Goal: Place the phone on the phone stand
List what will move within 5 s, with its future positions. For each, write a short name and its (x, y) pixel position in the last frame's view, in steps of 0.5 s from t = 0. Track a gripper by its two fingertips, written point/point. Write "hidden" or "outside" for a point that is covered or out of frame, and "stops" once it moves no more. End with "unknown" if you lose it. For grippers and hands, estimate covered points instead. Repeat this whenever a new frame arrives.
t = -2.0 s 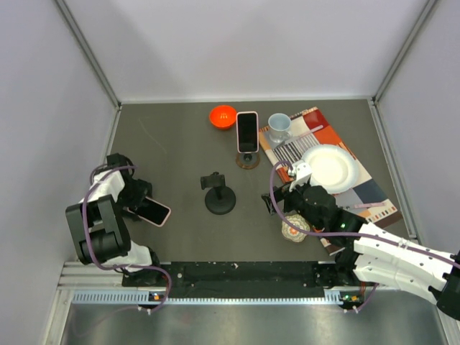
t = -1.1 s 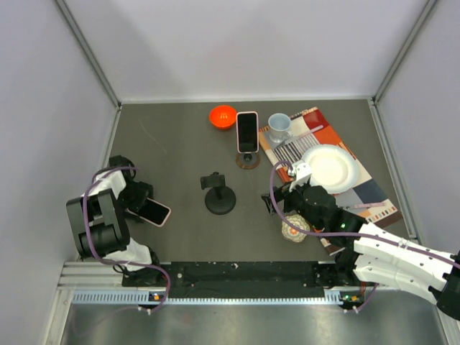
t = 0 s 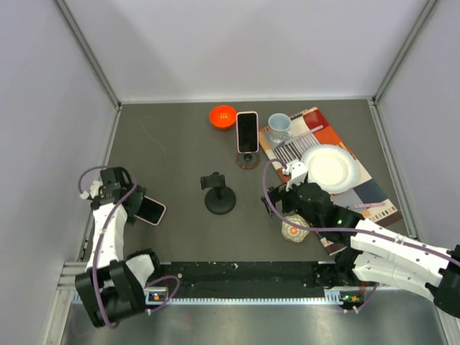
pink-cased phone: (144, 208) (144, 194) (160, 151) (192, 159) (198, 163) (222, 163) (252, 164) (261, 165) (261, 169) (250, 187) (243, 207)
robot's left gripper: (135, 216)/(142, 196) (130, 200)/(141, 183) (155, 145)/(168, 140) (184, 155)/(197, 154) (187, 160)/(200, 160) (196, 164)/(204, 180) (235, 182)/(236, 198) (253, 183)/(255, 194) (258, 185)/(258, 185) (237, 201)/(238, 202) (230, 219)/(230, 221)
robot's right gripper: (263, 196)/(285, 185) (255, 200)/(275, 186) (238, 207)/(253, 187) (199, 185)/(218, 164) (196, 171)/(198, 170) (239, 174)/(239, 173) (259, 175)/(259, 174) (257, 177)/(257, 176) (257, 176)/(257, 175) (261, 188)/(268, 167) (256, 201)/(256, 183)

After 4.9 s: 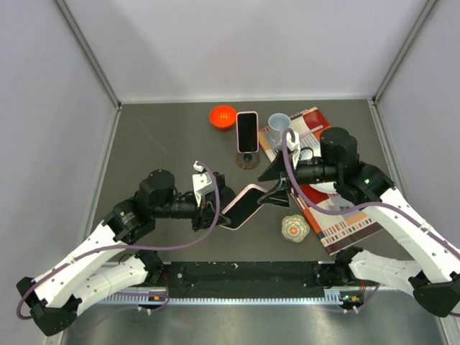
pink-cased phone: (243, 207) (243, 210) (243, 211) (282, 190) (280, 189) (274, 190) (272, 192) (269, 193) (254, 201) (219, 209) (214, 210)
black phone stand: (218, 194) (218, 194) (218, 194) (218, 194) (218, 194) (218, 194) (218, 194) (219, 194) (220, 196) (226, 201) (229, 212)
robot's left gripper: (230, 218)/(230, 220) (231, 221)/(231, 223) (230, 220)/(231, 222) (190, 174)/(200, 177) (195, 176)/(204, 177) (199, 178)/(206, 179) (200, 179)/(207, 180) (200, 181)/(207, 182) (203, 182)/(203, 182) (214, 189)/(214, 189) (215, 199)/(215, 199)
robot's right gripper: (257, 200)/(258, 180) (253, 206)/(251, 194) (253, 206)/(252, 204) (289, 189)/(290, 188) (286, 189)/(287, 187) (281, 190)/(282, 188) (279, 191)/(280, 190) (277, 192)/(278, 190) (263, 200)/(263, 198) (228, 206)/(227, 204) (219, 207)/(218, 205)

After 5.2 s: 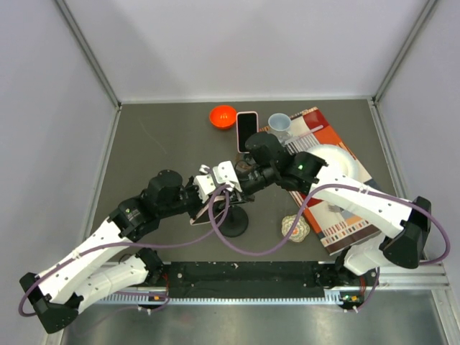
pink-cased phone: (212, 211) (209, 212) (207, 206) (210, 197) (208, 196) (210, 190) (215, 183) (218, 185) (224, 189) stops
black phone stand: (229, 215) (227, 214) (220, 205) (217, 197) (215, 199) (217, 197) (221, 193) (223, 194) (226, 197) stops
robot's left gripper: (215, 199)/(215, 199) (209, 199)/(209, 199) (202, 194)/(202, 194) (196, 184)/(196, 184) (192, 190)/(192, 190) (192, 192)/(192, 192) (163, 183)/(179, 190) (181, 181)/(202, 190) (190, 173)/(207, 177) (203, 181)/(215, 187) (210, 179)/(217, 184)
robot's right gripper: (218, 205)/(217, 203) (217, 207)/(216, 205) (219, 204)/(219, 202) (220, 189)/(221, 188) (216, 189)/(218, 188) (216, 189)/(217, 188) (223, 176)/(224, 175) (224, 178)/(225, 177) (233, 189)/(241, 181) (231, 196)/(238, 187) (230, 193)/(234, 185)

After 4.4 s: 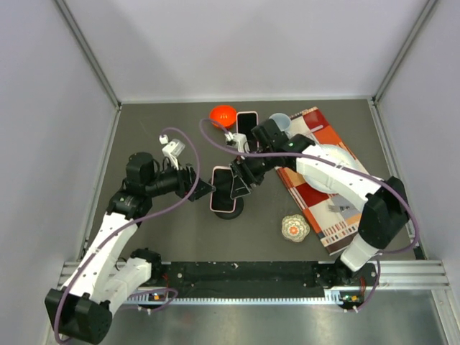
pink-cased phone: (224, 189) (224, 189) (224, 188) (224, 188) (222, 186) (220, 189) (222, 187) (223, 187) (224, 187) (220, 181) (206, 160)
black phone stand: (226, 197) (226, 197) (226, 197) (226, 197) (226, 196) (224, 196) (225, 196) (226, 196) (226, 196) (222, 191) (207, 170)
robot's left gripper: (203, 181)/(214, 187) (209, 179)/(216, 184) (214, 182)/(218, 185) (213, 182)/(219, 185) (209, 180)/(216, 183) (194, 184)/(214, 191) (191, 172)/(212, 172) (206, 172)/(235, 175) (208, 170)/(236, 172) (211, 168)/(234, 170) (195, 148)/(218, 148)
robot's right gripper: (232, 196)/(238, 187) (230, 193)/(234, 185) (230, 189)/(231, 185) (229, 186)/(231, 184) (227, 184)/(228, 182) (224, 188)/(225, 185) (222, 190)/(229, 180) (249, 189)/(262, 178) (259, 198)/(272, 186) (264, 201)/(278, 187) (267, 203)/(282, 189)

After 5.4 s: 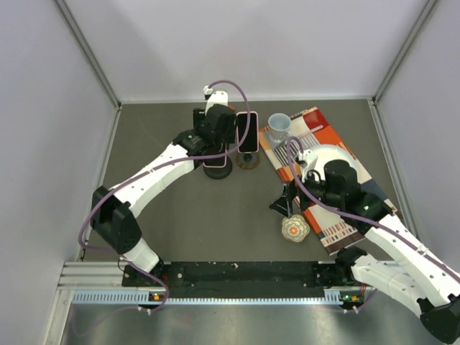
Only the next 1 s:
robot's left gripper: (203, 129)/(225, 129) (203, 122)/(224, 122) (193, 113)/(221, 110)
robot's right gripper: (270, 204)/(285, 190) (271, 204)/(288, 191) (293, 184)/(318, 178)

